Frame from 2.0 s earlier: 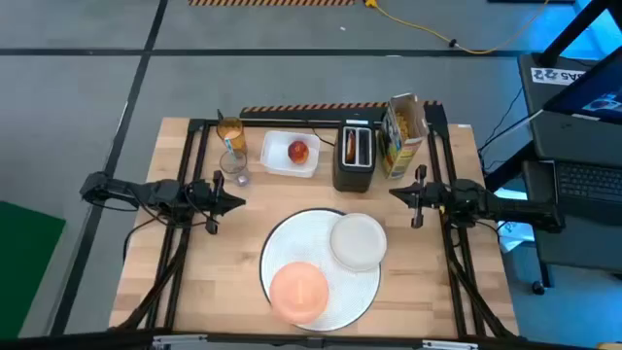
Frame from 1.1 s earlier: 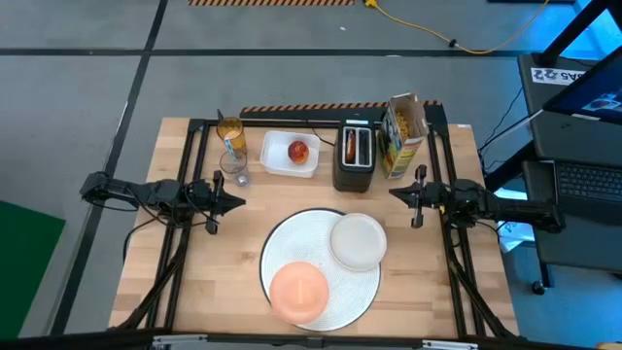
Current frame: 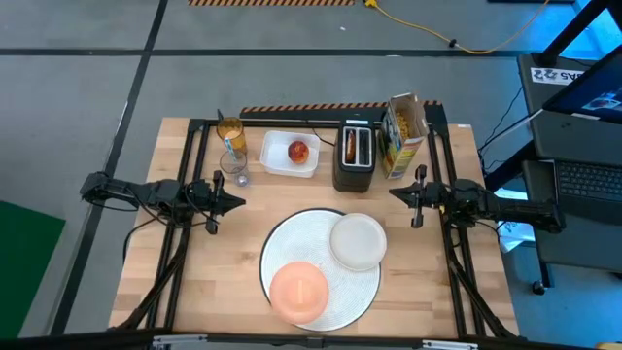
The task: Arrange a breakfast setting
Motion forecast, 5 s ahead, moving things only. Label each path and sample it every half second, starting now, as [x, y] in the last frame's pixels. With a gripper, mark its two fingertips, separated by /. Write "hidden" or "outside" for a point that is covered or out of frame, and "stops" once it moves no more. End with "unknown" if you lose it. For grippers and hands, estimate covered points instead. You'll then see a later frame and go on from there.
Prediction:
robot's left gripper: [246, 202]/[246, 203] [246, 202]/[246, 203] [246, 202]/[246, 202] [233, 184]/[233, 184] [138, 142]/[138, 142] [137, 134]/[137, 134] [279, 162]/[279, 162] [347, 121]/[354, 135] [374, 119]/[389, 144] [392, 135]/[405, 160] [389, 128]/[405, 150]
robot's right gripper: [389, 191]/[389, 191] [389, 191]/[389, 191] [396, 180]/[396, 180] [445, 146]/[445, 146] [490, 116]/[490, 116] [500, 98]/[500, 98] [474, 106]/[474, 106] [464, 108]/[464, 108] [440, 107]/[440, 107] [426, 124]/[428, 122] [419, 126]/[420, 124]

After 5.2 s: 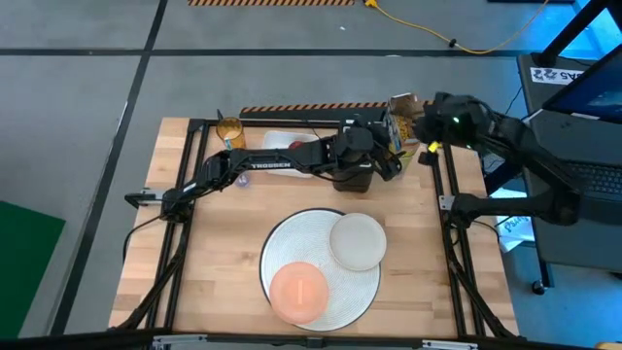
cereal box: [402, 138] [402, 138] [403, 143] [404, 149] [404, 153] [403, 157] [404, 160] stops
yellow cereal puffs: [402, 128] hidden hidden hidden hidden hidden hidden [409, 154] stops
robot's left gripper: [389, 130]/[404, 151] [382, 142]/[396, 163] [381, 145]/[395, 166] [382, 154]/[394, 176] [384, 170]/[396, 191] [380, 166]/[395, 187] [380, 187]/[395, 207] [382, 182]/[397, 201] [384, 169]/[400, 186] [378, 162]/[394, 180] [379, 169]/[393, 190]
robot's right gripper: [409, 126]/[410, 123] [406, 131]/[406, 128] [409, 145]/[409, 142] [408, 157]/[408, 155] [399, 168]/[399, 166] [392, 170]/[392, 168] [398, 165]/[398, 163] [412, 111]/[413, 108] [423, 109]/[424, 107] [414, 120]/[414, 118] [417, 116]/[418, 114]

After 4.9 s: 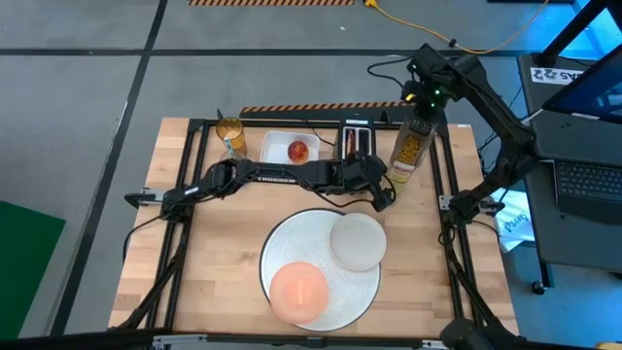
cereal box: [407, 160] [406, 163] [411, 167] [410, 169] [409, 171] [412, 173] [415, 175] [414, 175] [419, 179] [428, 187] [392, 155]
yellow cereal puffs: [410, 150] [411, 152] [417, 165] [416, 167] [414, 168] [416, 170] [418, 171] [418, 171] [422, 176] [430, 184] [392, 154]
robot's left gripper: [378, 169]/[393, 189] [374, 171]/[388, 192] [375, 172]/[388, 192] [376, 188]/[388, 209] [371, 187]/[386, 207] [377, 189]/[393, 207] [381, 184]/[397, 202] [388, 186]/[395, 195] [391, 194]/[395, 201] [394, 190]/[398, 198] [360, 153]/[365, 161]
robot's right gripper: [419, 116]/[420, 113] [417, 125]/[418, 123] [429, 148]/[430, 146] [432, 148]/[433, 146] [433, 148]/[434, 146] [435, 164]/[435, 162] [434, 166]/[435, 165] [433, 167]/[434, 165] [443, 152]/[445, 151] [455, 113]/[457, 111] [443, 126]/[445, 124]

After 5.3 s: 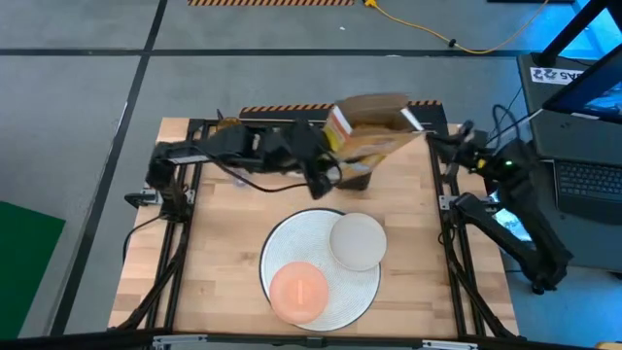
cereal box: [370, 136] [301, 156] [281, 201] [278, 220] [270, 222] [269, 231] [273, 246] [270, 255] [263, 253] [264, 249] [269, 245]
yellow cereal puffs: [369, 136] hidden [281, 214] [282, 219] [274, 219] hidden hidden hidden hidden hidden hidden
robot's left gripper: [331, 151]/[335, 160] [267, 167]/[268, 176] [246, 207]/[243, 217] [245, 208]/[243, 218] [233, 201]/[232, 210] [232, 207]/[230, 216] [243, 225]/[240, 233] [247, 228]/[244, 236] [244, 227]/[240, 234] [252, 221]/[249, 226] [254, 217]/[250, 221]
robot's right gripper: [424, 136]/[425, 134] [407, 148]/[407, 147] [406, 150]/[406, 149] [406, 150]/[406, 149] [406, 150]/[407, 149] [406, 150]/[407, 149] [406, 150]/[406, 149] [406, 150]/[406, 149] [406, 151]/[406, 149] [406, 150]/[406, 149] [407, 142]/[408, 141]

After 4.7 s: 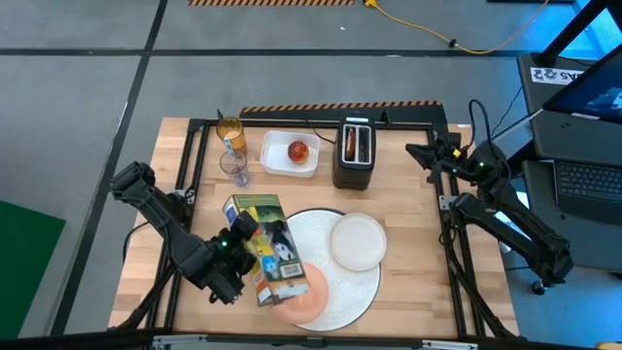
cereal box: [266, 248] [270, 242] [274, 237] [277, 233] [279, 233] [282, 233] [284, 235] [287, 236] [289, 238] [289, 236] [292, 242]
robot's left gripper: [254, 221]/[250, 226] [254, 218]/[250, 221] [261, 209]/[256, 212] [265, 209]/[260, 211] [270, 212]/[265, 214] [274, 212]/[269, 213] [277, 213]/[272, 214] [280, 217]/[275, 216] [280, 219]/[275, 218] [280, 217]/[275, 216] [282, 224]/[278, 222]
robot's right gripper: [406, 146]/[406, 145] [407, 142]/[408, 141] [404, 151]/[404, 149] [404, 154]/[404, 153] [404, 154]/[404, 153] [406, 159]/[405, 157] [394, 174]/[393, 172] [376, 191]/[375, 189] stops

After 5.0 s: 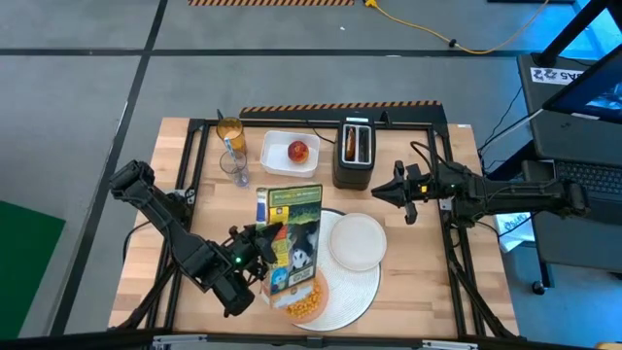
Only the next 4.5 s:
cereal box: [292, 242] [292, 245] [292, 245] [293, 245] [293, 243] [286, 242] [280, 249] [279, 242] [298, 225] [334, 198]
robot's left gripper: [282, 224]/[278, 222] [282, 225]/[278, 223] [282, 226]/[277, 224] [284, 226]/[279, 224] [285, 225]/[280, 224] [275, 220]/[271, 219] [270, 226]/[267, 229] [254, 220]/[253, 227] [266, 218]/[269, 226] [304, 212]/[306, 221]
robot's right gripper: [372, 194]/[371, 192] [371, 194]/[371, 191] [371, 194]/[371, 191] [371, 195]/[371, 193] [371, 195]/[371, 193] [371, 193]/[371, 191] [371, 189]/[370, 187] [375, 170]/[375, 168] [379, 164]/[379, 162] [420, 142]/[420, 139]

